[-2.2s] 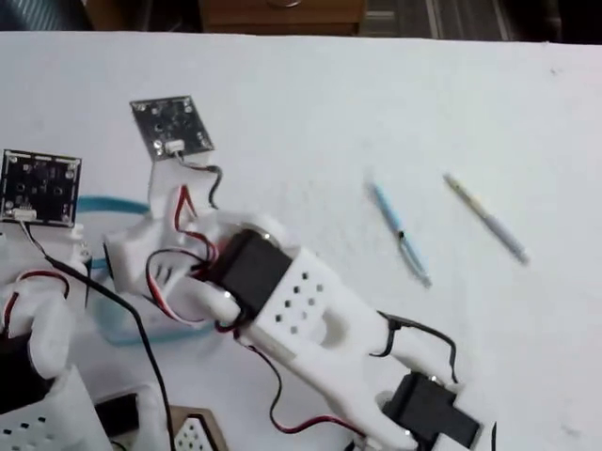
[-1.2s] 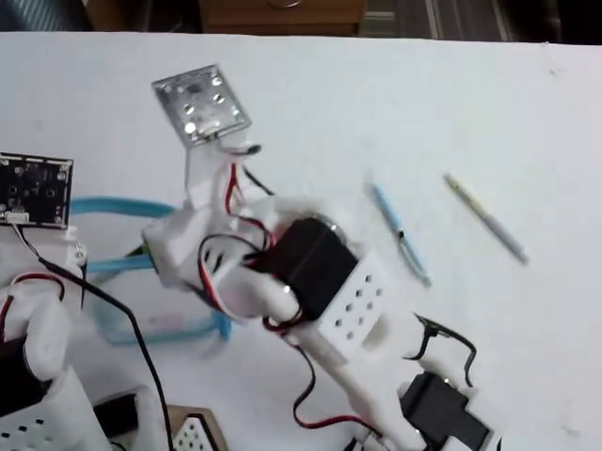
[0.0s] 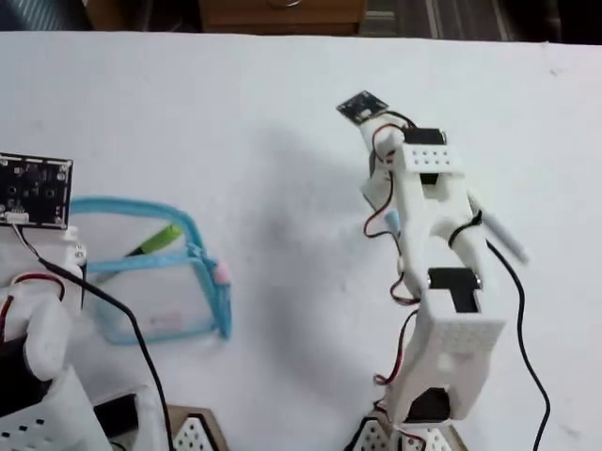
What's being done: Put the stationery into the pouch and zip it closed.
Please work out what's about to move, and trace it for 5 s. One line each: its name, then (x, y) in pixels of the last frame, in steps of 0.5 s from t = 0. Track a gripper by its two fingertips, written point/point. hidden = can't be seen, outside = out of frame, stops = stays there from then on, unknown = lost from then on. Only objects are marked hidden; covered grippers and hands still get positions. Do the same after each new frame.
light blue pen: (401, 233) (398, 233) (396, 232) (385, 175) (284, 138) (177, 121) (150, 145) (155, 148) (143, 177) (137, 211) (133, 246)
right gripper: (376, 205)/(403, 192) (376, 202)/(394, 193) (375, 199)/(385, 195) (374, 128)/(385, 125) (275, 86)/(292, 84) (168, 65)/(190, 63) (136, 80)/(159, 77) (140, 85)/(163, 80) (129, 123)/(150, 118) (122, 164)/(150, 138) (116, 205)/(152, 158)

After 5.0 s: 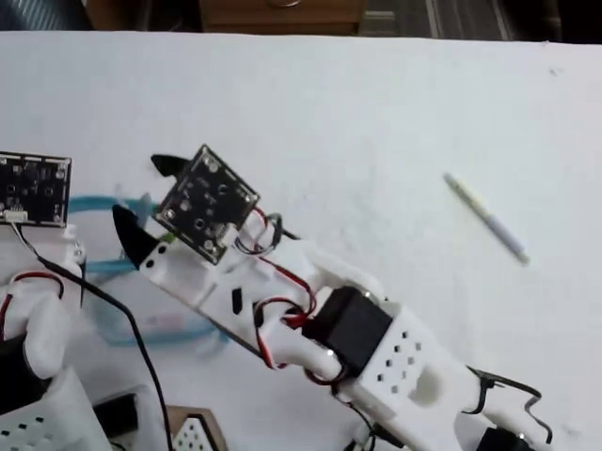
light blue pen: (133, 246) (132, 249) (131, 253) (136, 269) (147, 283) (155, 291) stops
yellow and lilac pen: (486, 218) (486, 218) (486, 218) (486, 218) (486, 218) hidden hidden (486, 218) (486, 218) hidden (393, 67)
green-capped pen: (131, 259) (132, 260) (133, 261) (135, 262) (140, 263) stops
right gripper: (116, 205)/(152, 158) (121, 190)/(144, 163) (127, 176)/(135, 169) (123, 200)/(130, 194) (222, 159)/(232, 152) (378, 118)/(393, 109) (420, 158)/(440, 149) (462, 199)/(487, 190) (468, 184)/(480, 179) (472, 124)/(486, 122) (393, 35)/(413, 32)

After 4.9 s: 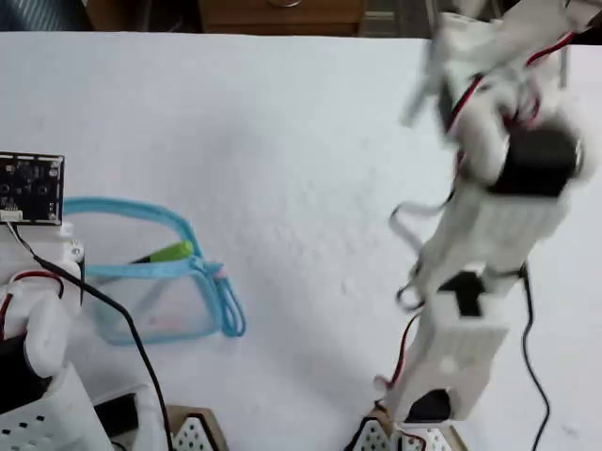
yellow and lilac pen: (440, 54) (203, 118) (212, 105) (221, 92) (223, 107) (222, 130) (222, 152) (178, 185) (137, 219) (144, 246) (140, 248)
right gripper: (446, 21)/(464, 19) (183, 94)/(213, 86) (192, 79)/(222, 71) (201, 64)/(231, 57) (205, 81)/(234, 73) (207, 106)/(235, 98) (209, 130)/(236, 123) (165, 166)/(191, 156) (122, 203)/(151, 185) (128, 223)/(166, 187) (121, 216)/(154, 183)

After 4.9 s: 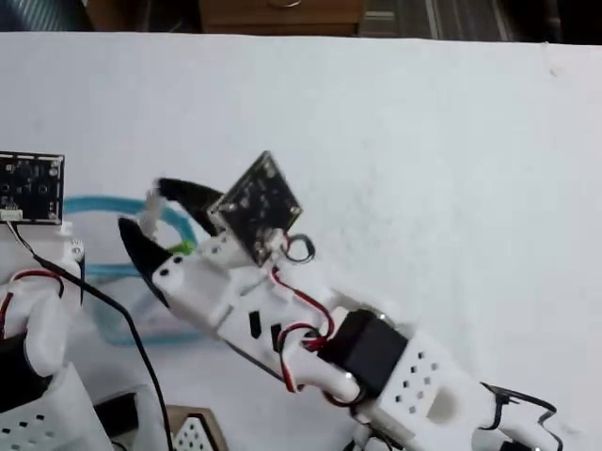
yellow and lilac pen: (140, 244) (139, 264) (140, 281) stops
right gripper: (119, 218)/(158, 179) (127, 209)/(139, 196) (127, 195)/(135, 188) (195, 218)/(206, 208) (221, 327)/(238, 309) (215, 321)/(238, 300) (218, 319)/(238, 299) (221, 318)/(239, 298) (221, 300)/(229, 290) (228, 269)/(237, 263) (277, 195)/(295, 182)

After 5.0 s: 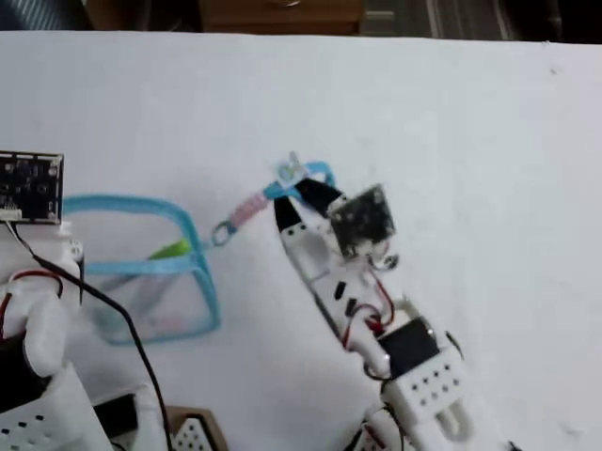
light blue pen: (155, 288) (156, 290) (156, 290) (199, 303) (369, 287) (324, 309) (277, 263) hidden hidden hidden hidden
yellow and lilac pen: (140, 283) (141, 285) (142, 286) (191, 296) (362, 280) (315, 307) (271, 257) hidden hidden hidden hidden
green-capped pen: (142, 267) (141, 268) (141, 269) (195, 274) (350, 261) (284, 291) (246, 226) hidden hidden hidden hidden
clear pouch with blue trim: (141, 269) (141, 271) (141, 272) (194, 280) (365, 277) (319, 286) (273, 246) (259, 250) (256, 242) (257, 240) (244, 233)
left gripper: (61, 265)/(67, 268) (61, 265)/(67, 268) (61, 265)/(67, 268) (139, 241)/(147, 246) (156, 158)/(215, 173) (73, 162)/(149, 162) (5, 186)/(93, 174) (36, 202)/(120, 199) (109, 214)/(191, 228) (178, 181)/(249, 194) (200, 170)/(254, 181)
right gripper: (277, 195)/(295, 182) (309, 169)/(324, 159) (329, 148)/(341, 141) (359, 102)/(373, 94) (397, 73)/(417, 62) (277, 21)/(294, 18) (204, 0)/(221, 0) (182, 0)/(198, 0) (180, 0)/(196, 0) (180, 0)/(196, 0) (194, 0)/(210, 0)

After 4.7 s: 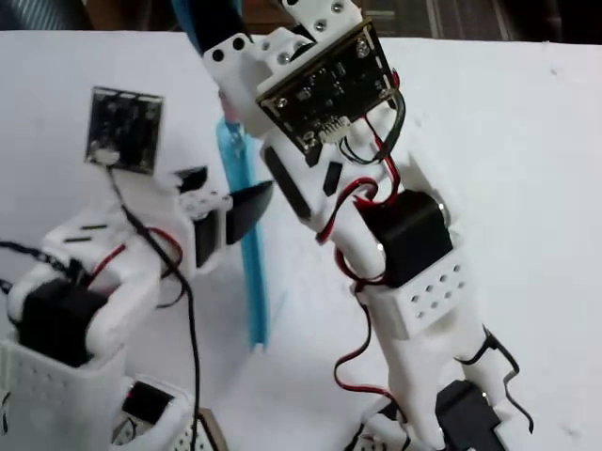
light blue pen: hidden hidden hidden hidden hidden hidden (309, 166) (322, 130) (271, 169) hidden hidden
yellow and lilac pen: hidden hidden hidden hidden hidden hidden (322, 191) (332, 137) (279, 171) hidden hidden
green-capped pen: hidden hidden hidden hidden (200, 183) (203, 179) (294, 181) (360, 141) (316, 153) (279, 182) (273, 188)
clear pouch with blue trim: (257, 239) (235, 229) (214, 218) (191, 221) (170, 239) (165, 245) (253, 193) (335, 123) (274, 145) (237, 191) (259, 216)
left gripper: (206, 167)/(273, 180) (196, 173)/(242, 182) (185, 178)/(211, 183) (163, 208)/(176, 210) (130, 262)/(146, 263) (119, 283)/(137, 283) (104, 293)/(116, 293) (103, 298)/(110, 298) (98, 287)/(105, 288) (92, 277)/(110, 278) (95, 269)/(132, 271)
right gripper: (180, 0)/(196, 0) (204, 0)/(220, 0) (229, 0)/(244, 0) (259, 0)/(272, 0) (284, 0)/(296, 0) (295, 0)/(307, 0) (384, 0)/(396, 0) (391, 0)/(404, 0) (266, 0)/(281, 0) (214, 0)/(230, 0) (233, 0)/(249, 0)

